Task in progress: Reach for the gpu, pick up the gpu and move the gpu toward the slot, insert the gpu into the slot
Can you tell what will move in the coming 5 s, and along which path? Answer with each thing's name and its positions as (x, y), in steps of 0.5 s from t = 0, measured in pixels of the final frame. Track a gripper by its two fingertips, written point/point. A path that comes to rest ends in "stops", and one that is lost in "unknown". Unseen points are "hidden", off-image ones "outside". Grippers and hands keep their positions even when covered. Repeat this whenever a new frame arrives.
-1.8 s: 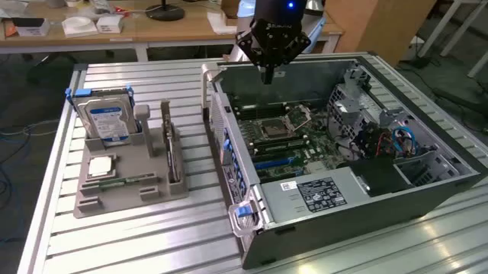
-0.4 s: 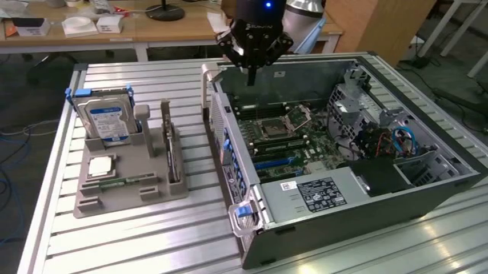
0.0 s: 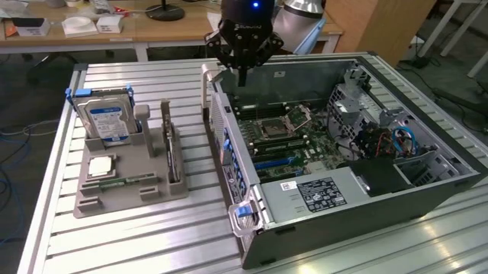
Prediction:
gripper: (239, 85)/(239, 85) (222, 86)/(222, 86) (207, 88)/(207, 88) (194, 89)/(194, 89) (181, 91)/(181, 91) (167, 92)/(167, 92) (154, 94)/(153, 94) (147, 94)/(147, 94) (147, 94)/(147, 94) (151, 94)/(143, 95) (156, 94)/(138, 95)

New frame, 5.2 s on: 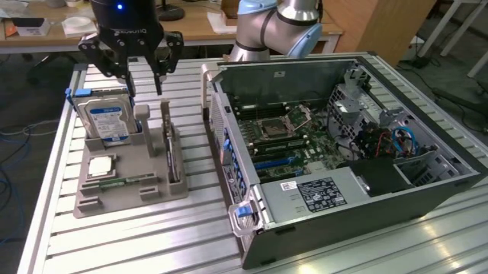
gripper: (157, 94)/(137, 96) (159, 97)/(136, 100) (160, 101)/(137, 104) (161, 105)/(138, 108) (162, 109)/(139, 112) (165, 113)/(142, 116) (169, 117)/(147, 120) (170, 121)/(148, 124) (170, 125)/(149, 128) (171, 130)/(150, 133) (172, 134)/(151, 136)

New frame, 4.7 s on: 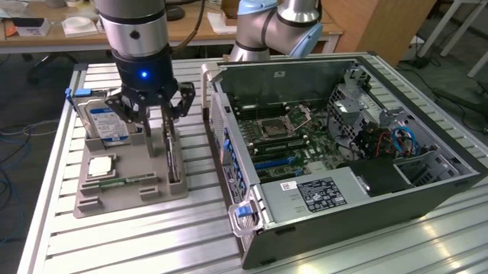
gripper: (171, 132)/(150, 135) (172, 136)/(151, 137) (174, 139)/(153, 140) (178, 141)/(158, 143) (178, 144)/(158, 146) (178, 146)/(159, 149) stops

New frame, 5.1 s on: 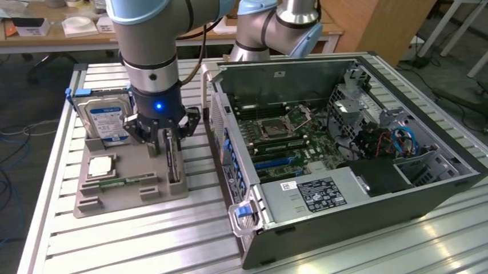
graphics card: (171, 145) (171, 145) (171, 145) (171, 145) (171, 145) (171, 145) (170, 142) (170, 140) (169, 137) (169, 134) (168, 131)
gripper: (179, 149)/(160, 151) (179, 149)/(160, 151) (178, 149)/(160, 151) (174, 150)/(165, 151) (173, 150)/(166, 151) (173, 150)/(166, 151) (173, 147)/(165, 148) (173, 144)/(165, 145) (172, 140)/(164, 141) (172, 136)/(163, 137) (171, 133)/(163, 134)

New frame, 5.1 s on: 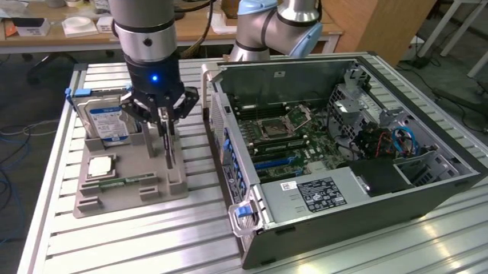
graphics card: (168, 131) (167, 127) (166, 122) (165, 117) (164, 111) (163, 105) (162, 99) (161, 94) (161, 89) (160, 84) (160, 81)
gripper: (171, 133)/(163, 134) (171, 129)/(162, 130) (170, 124)/(161, 125) (169, 118)/(160, 119) (168, 112)/(159, 113) (167, 106)/(158, 107) (167, 101)/(157, 102) (166, 95)/(156, 96) (165, 91)/(155, 92) (165, 86)/(154, 87) (164, 82)/(154, 83)

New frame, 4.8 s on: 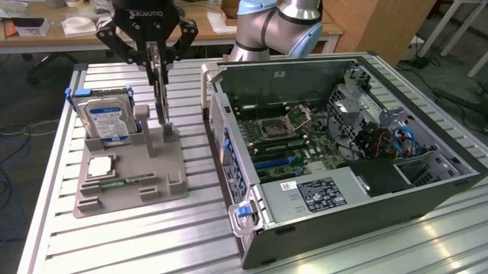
graphics card: (159, 81) (160, 81) (161, 80) (166, 79) (175, 79) (186, 78) (199, 78) (209, 77) (219, 77) (230, 76) (241, 76)
gripper: (164, 83)/(154, 84) (165, 82)/(154, 83) (167, 83)/(156, 84) (172, 83)/(162, 84) (180, 83)/(170, 83) (191, 82)/(181, 82) (201, 81)/(192, 81) (212, 80)/(202, 80) (222, 79)/(213, 79) (232, 78)/(222, 79) (241, 77)/(232, 78)

